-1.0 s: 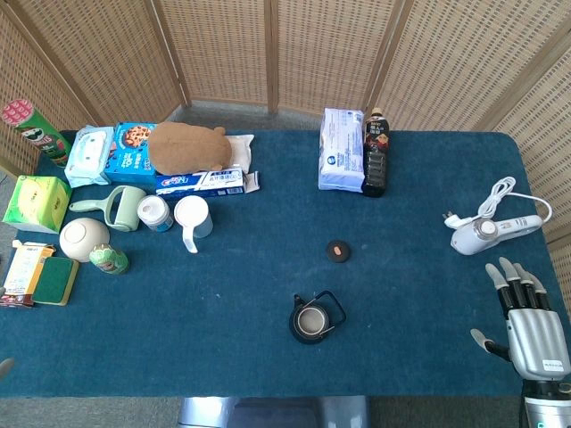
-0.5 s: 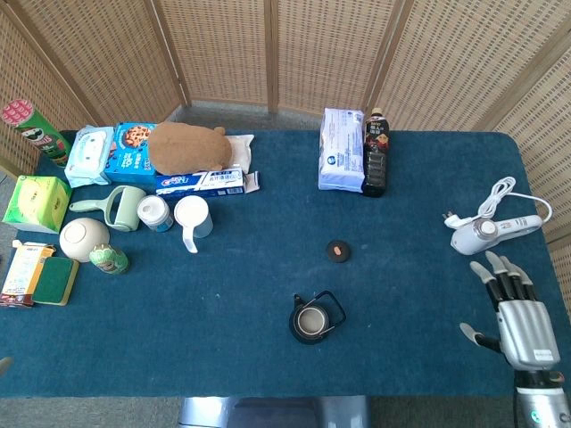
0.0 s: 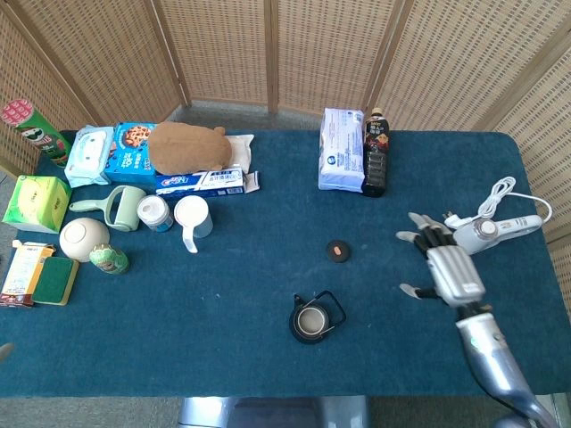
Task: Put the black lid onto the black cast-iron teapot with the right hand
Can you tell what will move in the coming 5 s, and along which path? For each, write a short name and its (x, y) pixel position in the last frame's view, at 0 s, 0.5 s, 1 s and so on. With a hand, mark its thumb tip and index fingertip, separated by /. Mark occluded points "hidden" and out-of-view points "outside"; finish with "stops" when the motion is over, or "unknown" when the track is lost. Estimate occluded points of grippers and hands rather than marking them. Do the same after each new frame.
black lid with orange knob: (338, 251) (338, 251) (338, 251) (338, 251) (338, 251) (338, 251) (337, 254) (335, 253) (327, 264) (312, 290) (299, 309)
right robot hand: (402, 286)/(399, 235) (352, 270)/(347, 230) (350, 260)/(348, 224) (346, 266)/(343, 229) (342, 266)/(338, 231) (340, 267)/(336, 236) (338, 267)/(334, 240) (335, 267)/(331, 239) (330, 278)/(323, 248) (318, 306)/(305, 274) (306, 325)/(289, 295)

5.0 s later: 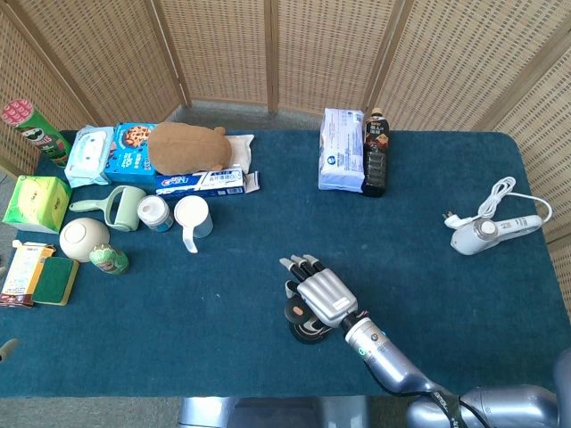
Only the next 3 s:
black lid with orange knob: (299, 309) (306, 316) (309, 321) stops
right robot hand: (306, 325)/(289, 295) (315, 329)/(298, 300) (317, 334)/(301, 306) (318, 335)/(301, 306) (319, 334)/(297, 300) (319, 324)/(297, 286) (361, 282)/(349, 232)

